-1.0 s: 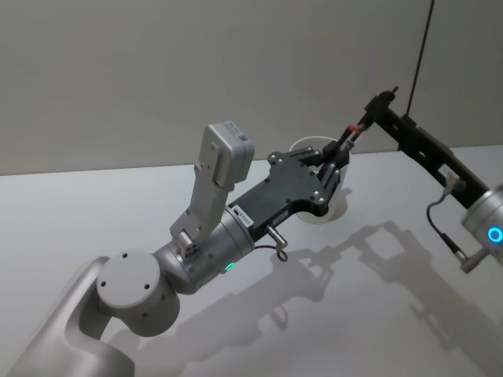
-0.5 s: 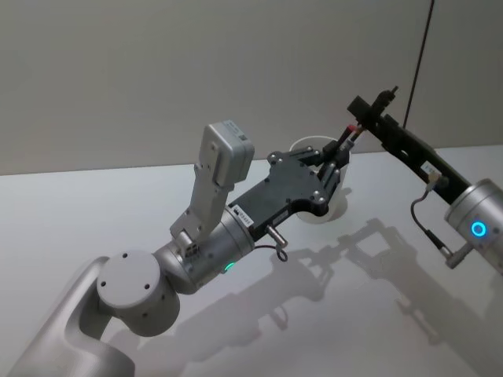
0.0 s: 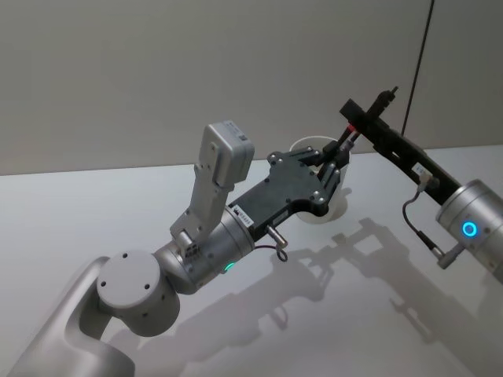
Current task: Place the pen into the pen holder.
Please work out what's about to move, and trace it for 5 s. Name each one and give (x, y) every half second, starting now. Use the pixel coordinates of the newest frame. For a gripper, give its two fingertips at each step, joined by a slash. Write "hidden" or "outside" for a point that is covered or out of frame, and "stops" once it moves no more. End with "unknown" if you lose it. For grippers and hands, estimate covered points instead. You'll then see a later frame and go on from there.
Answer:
black pen with clear barrel: (357, 134) (357, 136) (356, 141) (355, 151) (352, 160) (356, 163) (365, 144) (373, 121) (362, 104) (348, 108) (339, 122)
left gripper: (336, 144)/(346, 154) (336, 144)/(346, 154) (336, 144)/(347, 155) (334, 140)/(351, 155) (326, 134)/(360, 162) (318, 130)/(367, 168) stops
right gripper: (345, 104)/(363, 120) (349, 109)/(362, 121) (354, 113)/(364, 123) (354, 114)/(364, 123) (354, 114)/(364, 123) (357, 110)/(366, 118) (370, 89)/(378, 96) (376, 65)/(385, 71) (363, 50)/(374, 54) (346, 55)/(358, 57) (334, 71)/(347, 71)

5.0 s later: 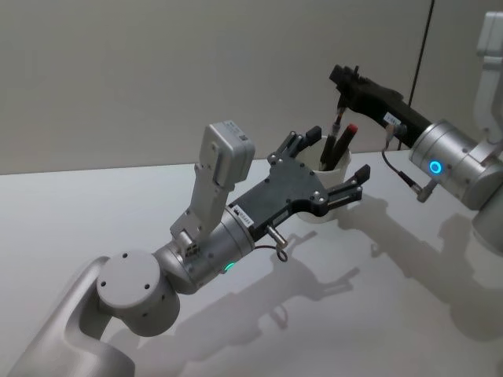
black pen with clear barrel: (339, 122) (337, 135) (333, 173) stops
left gripper: (318, 130)/(367, 168) (318, 130)/(367, 168) (318, 130)/(367, 168) (318, 130)/(367, 168) (318, 130)/(367, 168) (306, 129)/(356, 166) (276, 129)/(327, 163) (245, 129)/(298, 159) (214, 129)/(268, 156) (207, 129)/(263, 155) (207, 129)/(263, 155)
right gripper: (334, 71)/(347, 71) (331, 73)/(344, 72) (328, 72)/(342, 69) (319, 73)/(345, 67) (310, 75)/(347, 65) (312, 85)/(356, 73) (330, 108)/(377, 95) (347, 131)/(397, 118) (371, 157)/(423, 142) (386, 172)/(442, 156) (387, 174)/(443, 157)

